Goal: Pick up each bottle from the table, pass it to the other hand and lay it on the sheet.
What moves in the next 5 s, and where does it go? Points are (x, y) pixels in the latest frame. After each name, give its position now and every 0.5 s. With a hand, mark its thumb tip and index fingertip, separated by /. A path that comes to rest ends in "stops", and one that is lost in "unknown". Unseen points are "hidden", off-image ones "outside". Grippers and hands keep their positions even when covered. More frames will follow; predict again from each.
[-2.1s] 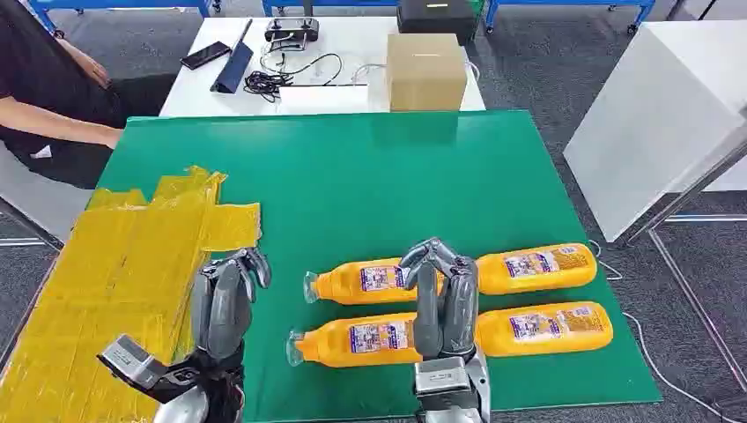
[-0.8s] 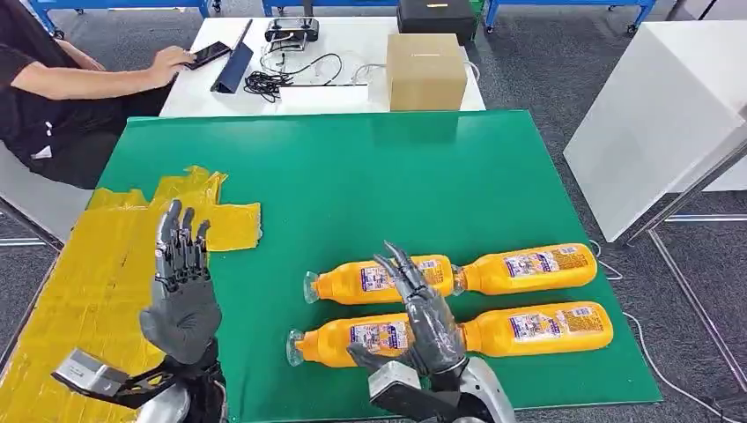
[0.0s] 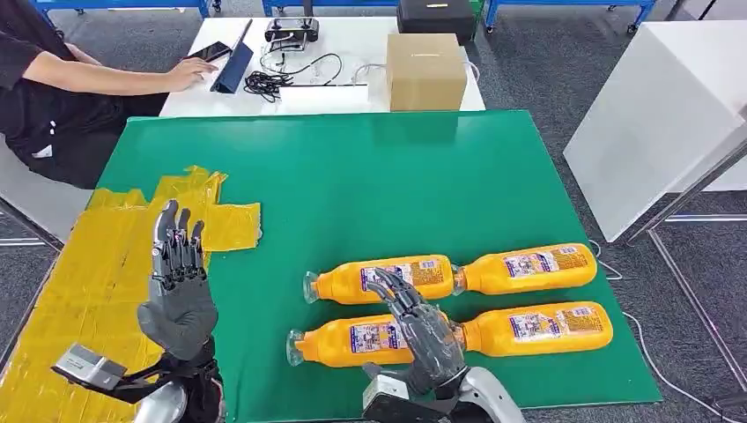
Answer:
orange juice bottle: (379, 340) (379, 340) (379, 339) (380, 340) (378, 332) (365, 316) (375, 291) (391, 263) (344, 262) (303, 274) (283, 286)
left robot hand: (142, 310)/(172, 201) (143, 301)/(174, 197) (144, 289)/(176, 191) (141, 283)/(174, 187) (142, 277)/(175, 189) (138, 278)/(177, 208) (169, 283)/(197, 222) (222, 294)/(229, 231) (259, 304)/(246, 238) stops
right robot hand: (366, 367)/(368, 283) (370, 369)/(375, 293) (377, 371)/(386, 305) (382, 365)/(390, 303) (391, 357)/(393, 306) (391, 357)/(393, 299) (391, 342)/(406, 282) (388, 318)/(419, 260) (361, 320)/(379, 259) (338, 321)/(343, 264) (324, 323)/(323, 271)
human hand on the left: (203, 77)/(218, 68) (204, 79)/(218, 66) (204, 83)/(216, 67) (200, 86)/(213, 81) (187, 93)/(199, 88) (144, 125)/(152, 132) (126, 138)/(133, 150) stops

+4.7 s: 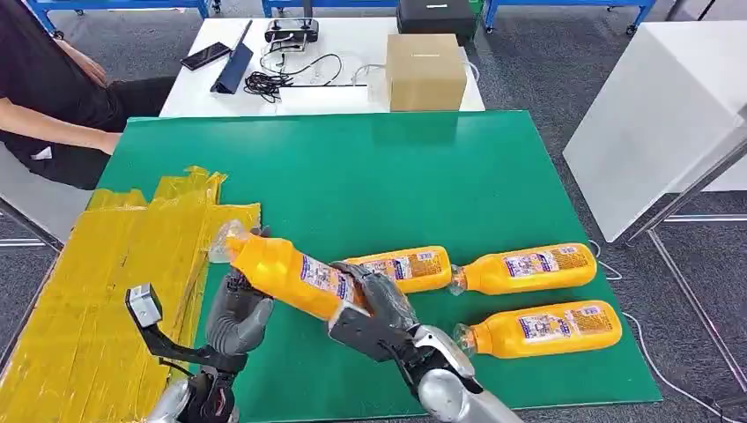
orange juice bottle: (293, 278) (276, 291) (263, 301) (264, 300) (246, 287) (201, 264) (167, 259) (177, 289) (181, 279) stops
left robot hand: (268, 301)/(243, 241) (263, 306)/(247, 237) (259, 308)/(253, 237) (262, 308)/(252, 256) (258, 291)/(237, 249) (240, 270)/(198, 230) (194, 284)/(196, 228) (210, 310)/(218, 264) (216, 307)/(218, 249) (227, 291)/(217, 228) (209, 269)/(194, 199)
right robot hand: (333, 318)/(335, 265) (318, 327)/(316, 274) (306, 334)/(300, 281) (308, 335)/(302, 283) (322, 334)/(336, 258) (366, 318)/(384, 245) (407, 310)/(404, 247) (399, 300)/(394, 240) (377, 310)/(392, 241) (372, 312)/(395, 241) (388, 300)/(411, 242)
human hand on the left: (126, 138)/(133, 150) (126, 138)/(133, 150) (126, 138)/(133, 150) (126, 138)/(133, 150) (126, 138)/(133, 150) (126, 138)/(133, 150) (126, 138)/(133, 150) (126, 138)/(133, 150) (114, 115)/(125, 124) (115, 137)/(123, 147) (134, 198)/(109, 213)
human hand on the right: (105, 76)/(105, 86) (105, 76)/(105, 86) (105, 76)/(105, 86) (105, 76)/(105, 86) (105, 76)/(105, 86) (105, 76)/(105, 86) (105, 76)/(105, 88) (105, 76)/(105, 88) (111, 76)/(111, 88) (114, 81)/(119, 86) (117, 89)/(128, 85)

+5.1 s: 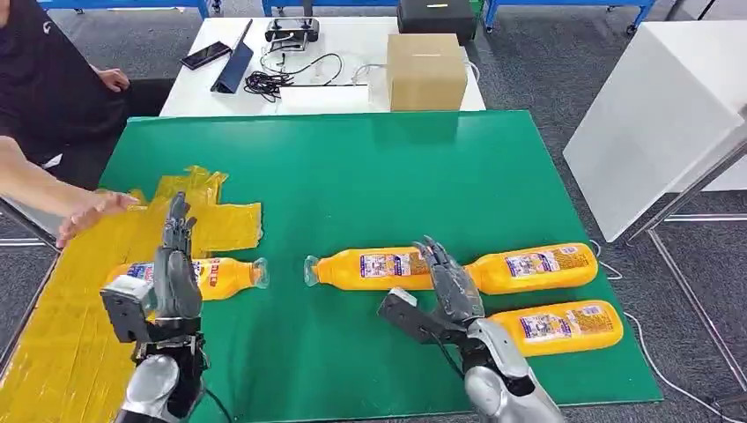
orange juice bottle: (181, 279) (173, 268) (111, 169) (196, 90) stops
orange juice bottle: (379, 268) (379, 268) (376, 268) (372, 270) (371, 263) (355, 255) (338, 247) (287, 263) (245, 283) (230, 292) (224, 296)
left robot hand: (194, 269)/(183, 194) (184, 264)/(197, 200) (183, 254)/(203, 194) (183, 249)/(204, 188) (180, 249)/(205, 190) (203, 264)/(202, 208) (226, 279)/(198, 225) (243, 291)/(212, 227) (237, 301)/(221, 227) (225, 307)/(217, 241) (222, 308)/(211, 256)
right robot hand: (391, 297)/(414, 243) (388, 284)/(418, 231) (371, 284)/(394, 241) (376, 287)/(386, 249) (376, 284)/(389, 247) (371, 287)/(380, 239) (366, 291)/(372, 231) (329, 306)/(327, 243) (295, 322)/(288, 258) (282, 329)/(273, 265) (278, 332)/(268, 267)
human hand on the left: (138, 201)/(100, 217) (151, 249)/(133, 279) (117, 178)/(106, 215) (196, 116)/(209, 137) (148, 83)/(156, 97) (137, 106)/(144, 119) (126, 129)/(132, 141) (121, 138)/(127, 150) stops
human hand on the right: (118, 90)/(128, 85) (119, 91)/(130, 86) (117, 86)/(127, 82) (119, 79)/(130, 81) (103, 82)/(114, 79) (99, 80)/(109, 80) (95, 78)/(104, 80) stops

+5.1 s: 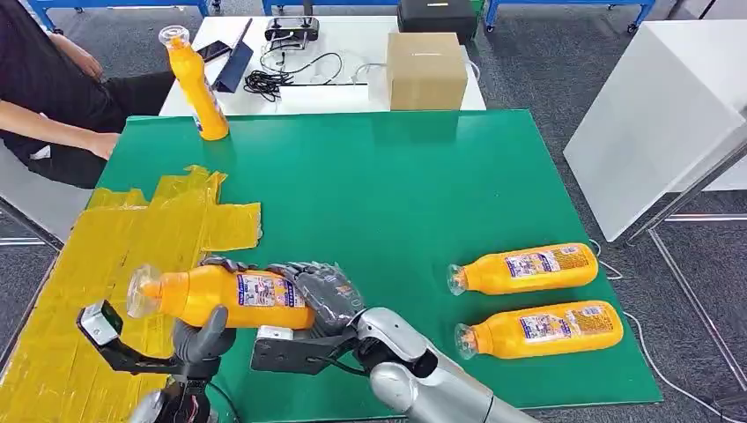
orange juice bottle: (224, 297) (235, 294) (152, 279) (159, 309) (163, 323) (159, 327) (160, 327) (160, 327) (151, 325) (125, 272) (92, 185)
left robot hand: (222, 308)/(210, 258) (246, 306)/(222, 257) (184, 306)/(167, 247) (189, 333)/(197, 283) (197, 348)/(201, 294) (194, 347)/(197, 282) (162, 341)/(166, 269) (125, 333)/(150, 259) (113, 331)/(155, 254) (119, 329)/(164, 250) (122, 325)/(171, 245)
right robot hand: (278, 332)/(268, 268) (274, 342)/(270, 265) (351, 348)/(375, 265) (382, 354)/(399, 276) (395, 358)/(416, 280) (413, 369)/(442, 289) (483, 390)/(509, 310) (534, 405)/(557, 323) (594, 402)/(627, 327) (628, 391)/(667, 323) (634, 380)/(674, 313)
human hand on the left: (121, 138)/(127, 150) (121, 138)/(127, 150) (121, 138)/(127, 150) (121, 138)/(127, 150) (121, 138)/(127, 150) (118, 134)/(127, 145) (103, 112)/(125, 123) (120, 157)/(135, 172) (135, 252)/(128, 279) (130, 251)/(113, 287) (120, 184)/(104, 224)
human hand on the right: (93, 77)/(102, 81) (93, 77)/(102, 81) (93, 77)/(102, 81) (92, 75)/(100, 79) (94, 76)/(102, 79) (96, 77)/(105, 79) (104, 83)/(117, 83) (110, 87)/(123, 86) stops

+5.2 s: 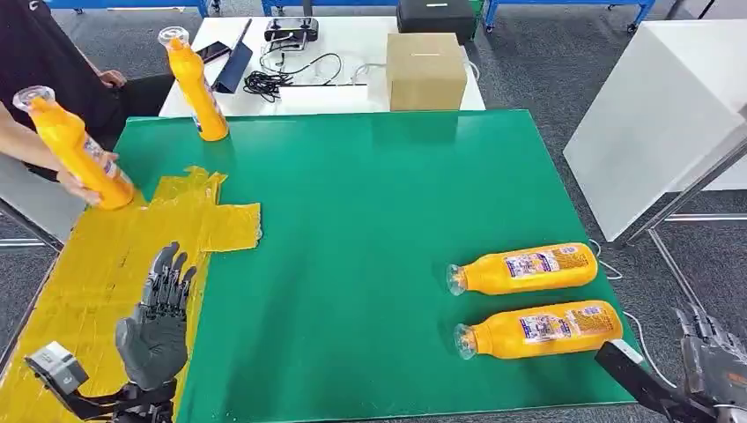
orange juice bottle: (78, 151) (154, 92) (161, 89) stops
orange juice bottle: (543, 330) (543, 330) (535, 326) (530, 328) (536, 341) (547, 360) (519, 327) (504, 280) (465, 245) (390, 224) (301, 243)
left robot hand: (124, 324)/(174, 243) (128, 318)/(180, 240) (128, 313)/(180, 237) (127, 305)/(178, 232) (137, 293)/(187, 226) (149, 287)/(199, 223) (140, 299)/(190, 234) (143, 311)/(185, 242) (187, 307)/(199, 235) (242, 298)/(218, 227) (262, 296)/(225, 234)
right robot hand: (636, 376)/(677, 310) (595, 351)/(630, 286) (563, 341)/(584, 280) (556, 350)/(564, 295) (570, 366)/(574, 316) (587, 386)/(593, 345) (556, 366)/(558, 320) (523, 333)/(544, 287) (475, 302)/(508, 256) (409, 281)/(431, 229) (347, 291)/(348, 236)
human hand on the left: (117, 157)/(100, 199) (161, 115)/(173, 136) (105, 92)/(112, 102) (120, 139)/(125, 151) stops
human hand on the right: (112, 86)/(124, 85) (114, 84)/(127, 82) (99, 79)/(109, 84) (98, 79)/(107, 83) (98, 79)/(107, 84) (96, 79)/(105, 82) (94, 79)/(103, 84) (92, 79)/(100, 83) (90, 78)/(98, 81) stops

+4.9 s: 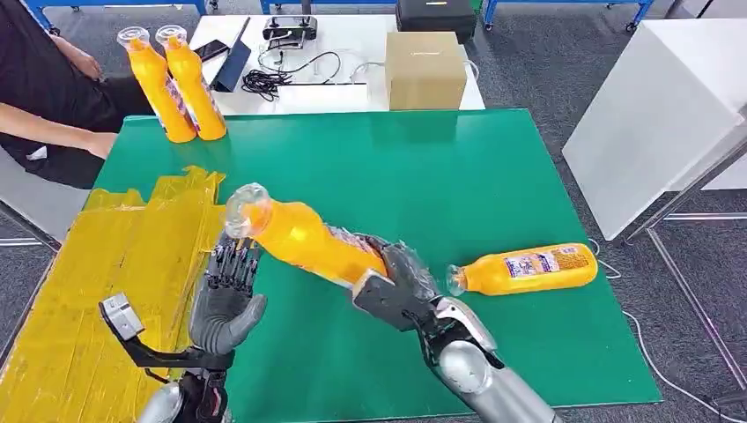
orange juice bottle: (310, 240) (264, 255) (252, 267) (239, 280) (237, 284) (239, 284) (197, 274) (203, 275) (208, 277) (213, 264) (216, 242)
left robot hand: (261, 297)/(224, 234) (265, 294)/(226, 235) (264, 298)/(231, 230) (264, 301)/(236, 225) (265, 301)/(243, 251) (267, 303)/(236, 255) (216, 300)/(177, 250) (206, 310)/(168, 254) (196, 321)/(159, 259) (141, 323)/(110, 262) (68, 318)/(44, 262)
right robot hand: (354, 290)/(355, 235) (321, 297)/(319, 241) (309, 308)/(306, 257) (297, 320)/(294, 273) (290, 328)/(287, 277) (309, 340)/(305, 274) (382, 338)/(393, 259) (405, 341)/(418, 263) (428, 344)/(442, 267) (464, 356)/(489, 279) (496, 370)/(537, 292)
human hand on the left: (118, 139)/(123, 151) (118, 139)/(123, 151) (118, 139)/(123, 151) (118, 139)/(123, 151) (118, 139)/(123, 151) (118, 139)/(123, 151) (116, 138)/(121, 149) (106, 131)/(113, 142) (97, 123)/(105, 134) (115, 143)/(119, 153) (152, 178)/(147, 188)
human hand on the right: (88, 74)/(96, 77) (89, 75)/(97, 78) (89, 76)/(97, 79) (90, 77)/(98, 80) (90, 77)/(98, 80) (89, 75)/(97, 79) (91, 77)/(99, 80) (96, 79)/(106, 82) (102, 82)/(112, 84) (108, 85)/(119, 85) (113, 85)/(125, 84)

